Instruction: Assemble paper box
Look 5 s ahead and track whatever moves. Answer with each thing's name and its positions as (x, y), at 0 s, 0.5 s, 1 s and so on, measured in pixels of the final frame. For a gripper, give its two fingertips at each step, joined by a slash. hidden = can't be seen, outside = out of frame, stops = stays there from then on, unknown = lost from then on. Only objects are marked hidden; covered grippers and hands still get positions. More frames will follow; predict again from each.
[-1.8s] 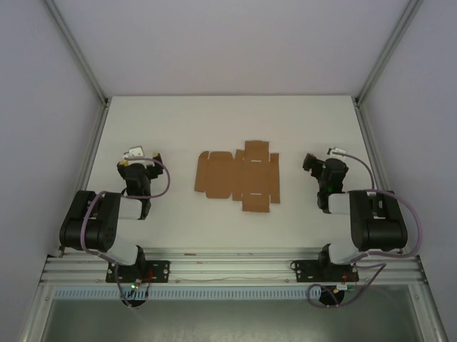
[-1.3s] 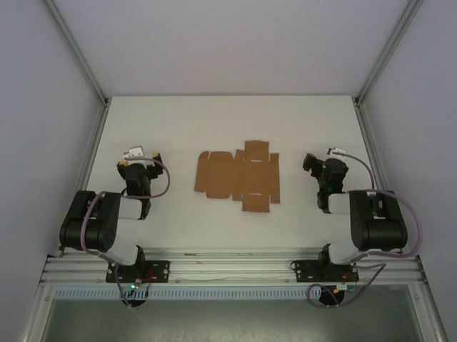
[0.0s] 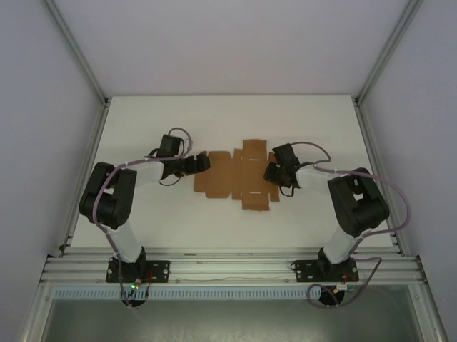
brown cardboard box: (240, 175) (239, 172) (238, 150) (237, 142) (236, 140) (235, 162) (239, 190) (237, 192) (236, 188) stops
robot's left gripper: (194, 167)/(210, 164) (210, 165)/(213, 165) (213, 140)/(213, 140) (202, 137)/(203, 137) (199, 139)/(199, 139) (164, 156)/(186, 150) (185, 158)/(205, 153) (214, 149)/(228, 147) (228, 155)/(238, 152) (232, 155)/(245, 152) (187, 167)/(209, 165)
robot's right gripper: (264, 174)/(269, 175) (261, 171)/(266, 173) (272, 149)/(287, 150) (272, 149)/(282, 146) (275, 147)/(275, 147) (262, 168)/(262, 168) (257, 170)/(257, 170) (250, 165)/(250, 165) (252, 156)/(252, 156) stops

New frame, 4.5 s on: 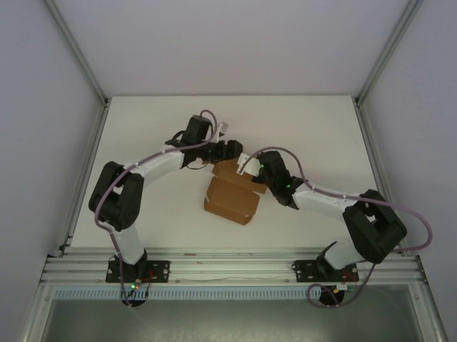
brown cardboard box: (235, 187) (235, 187) (235, 187) (235, 186) (239, 178) (240, 175) (242, 178) (243, 176) (243, 175) (242, 178) (239, 182)
robot's left gripper: (233, 155)/(245, 152) (187, 167)/(209, 165) (196, 171)/(216, 171) (205, 168)/(224, 169) (189, 152)/(211, 152) (177, 147)/(198, 143) (203, 153)/(216, 154) (210, 163)/(221, 166) (212, 158)/(223, 163) (216, 157)/(225, 161) (222, 161)/(222, 161)
robot's right gripper: (252, 157)/(252, 157) (255, 158)/(255, 157) (253, 160)/(253, 160) (250, 161)/(250, 160) (253, 153)/(253, 153) (245, 149)/(245, 149) (244, 150)/(244, 150) (245, 151)/(245, 151) (245, 152)/(245, 152) (244, 158)/(244, 158) (243, 160)/(243, 160)

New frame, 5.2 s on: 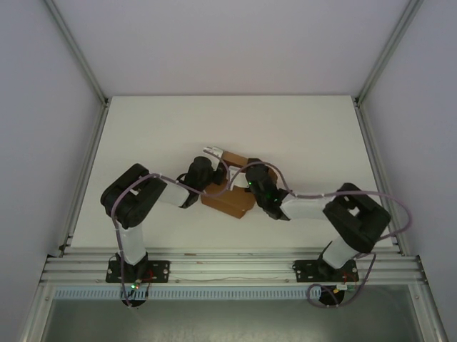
brown cardboard box: (237, 184) (236, 188) (239, 190) (240, 191) (239, 187) (239, 181) (237, 175) (235, 169) stops
robot's left gripper: (222, 160)/(223, 160) (227, 164)/(227, 164) (231, 166)/(231, 167) (231, 164)/(235, 166) (234, 161)/(234, 161) (218, 151)/(219, 151) (213, 155)/(214, 155) (210, 155)/(211, 155) (211, 148)/(212, 148) stops
robot's right gripper: (245, 167)/(245, 160) (254, 163)/(273, 142) (237, 153)/(246, 144) (234, 163)/(240, 157) (235, 162)/(241, 156) (250, 147)/(272, 136) (257, 154)/(281, 147) (245, 145)/(270, 144) (265, 152)/(290, 153) (263, 157)/(287, 156) (248, 152)/(271, 150)

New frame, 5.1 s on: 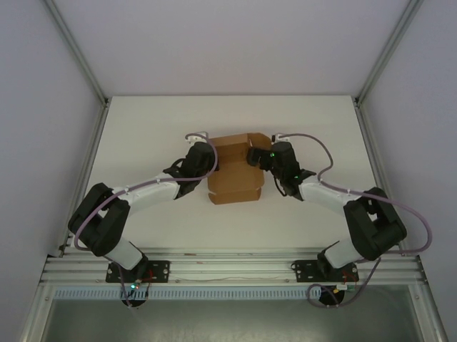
brown cardboard box: (236, 167) (233, 169) (233, 173) (232, 174) (234, 171) (240, 166) (240, 166) (229, 174) (219, 196) stops
robot's left gripper: (212, 151)/(212, 151) (210, 150)/(211, 150) (214, 153)/(214, 154) (213, 153)/(214, 153) (213, 152)/(214, 152) (216, 152)/(216, 152) (218, 150)/(219, 150) (214, 151)/(214, 151) (224, 166)/(225, 167) (227, 181)/(227, 182) (230, 167)/(232, 184)
robot's right gripper: (248, 153)/(271, 150) (278, 154)/(302, 151) (267, 154)/(280, 147) (245, 164)/(251, 157) (244, 159)/(250, 152) (250, 142)/(252, 142) (254, 141)/(257, 140) (248, 142)/(273, 132) (285, 152)/(312, 151) (285, 161)/(311, 160) (287, 169)/(313, 169)

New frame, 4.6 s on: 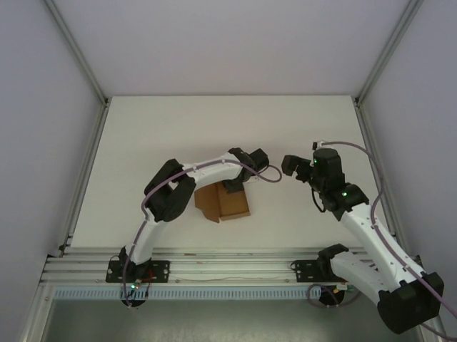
brown cardboard box: (222, 197) (222, 196) (223, 195) (223, 194) (225, 185) (228, 175) (229, 169) (231, 167) (231, 164) (230, 159) (233, 153)
robot's left gripper: (228, 180)/(228, 181) (230, 160)/(233, 184) (194, 117)/(218, 134) (154, 164)/(180, 161) (144, 160)/(171, 154) (159, 155)/(185, 153) (192, 140)/(213, 150) (207, 149)/(212, 154) (208, 150)/(212, 153) (208, 141)/(209, 141) (215, 139)/(215, 139)
robot's right gripper: (284, 161)/(309, 161) (289, 168)/(315, 168) (270, 170)/(292, 161) (226, 183)/(228, 167) (234, 179)/(235, 179) (243, 185)/(250, 185) (242, 156)/(263, 149) (243, 152)/(250, 147) (246, 151)/(247, 151) (245, 144)/(245, 144) (246, 139)/(247, 139)

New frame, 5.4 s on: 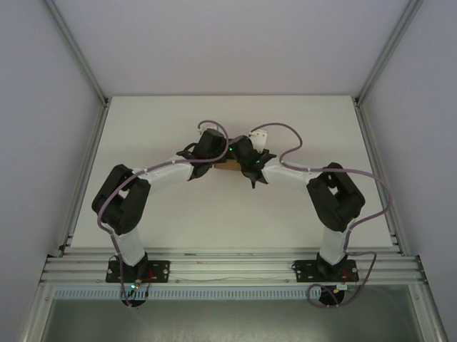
brown cardboard box: (233, 155) (231, 162) (225, 167) (221, 166) (221, 161) (222, 162) (221, 164) (218, 166) (216, 166) (216, 166) (220, 161)
robot's left gripper: (219, 148)/(219, 148) (208, 157)/(221, 157) (181, 148)/(204, 141) (197, 157)/(213, 151) (199, 167)/(213, 162) (200, 162)/(214, 158) (202, 161)/(207, 158) (201, 163)/(203, 161) (199, 161)/(200, 160) (198, 162)/(199, 162) (191, 157)/(203, 151)
robot's right gripper: (249, 149)/(249, 149) (249, 154)/(249, 154) (241, 158)/(241, 158) (234, 162)/(238, 161) (231, 175)/(248, 168) (240, 151)/(262, 149) (234, 150)/(253, 152) (225, 154)/(239, 158) (224, 152)/(234, 157) (225, 160)/(236, 165) (221, 157)/(226, 160)

